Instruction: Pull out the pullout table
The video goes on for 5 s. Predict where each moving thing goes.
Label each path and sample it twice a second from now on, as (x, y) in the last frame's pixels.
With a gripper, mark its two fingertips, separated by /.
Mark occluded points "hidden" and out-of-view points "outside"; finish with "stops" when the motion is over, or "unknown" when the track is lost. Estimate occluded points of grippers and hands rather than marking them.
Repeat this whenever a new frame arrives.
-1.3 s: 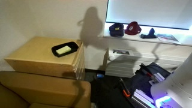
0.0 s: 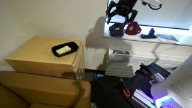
black two-finger gripper: (108, 24)/(122, 28) (105, 25)/(120, 29) (99, 34)/(112, 39) (93, 40)/(105, 46) (89, 46)/(100, 53) (84, 56)/(94, 61) (82, 56)/(93, 61) (79, 57)/(89, 62) (76, 58)/(86, 63) (74, 59)/(83, 63) (75, 59)/(83, 64)

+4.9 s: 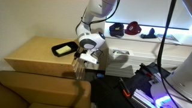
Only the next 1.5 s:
wooden pullout table: (68, 54) (68, 54) (75, 54) (85, 55)
black two-finger gripper: (75, 59)/(83, 64) (75, 59)/(83, 64) (83, 57)/(91, 63) (93, 56)/(101, 61)

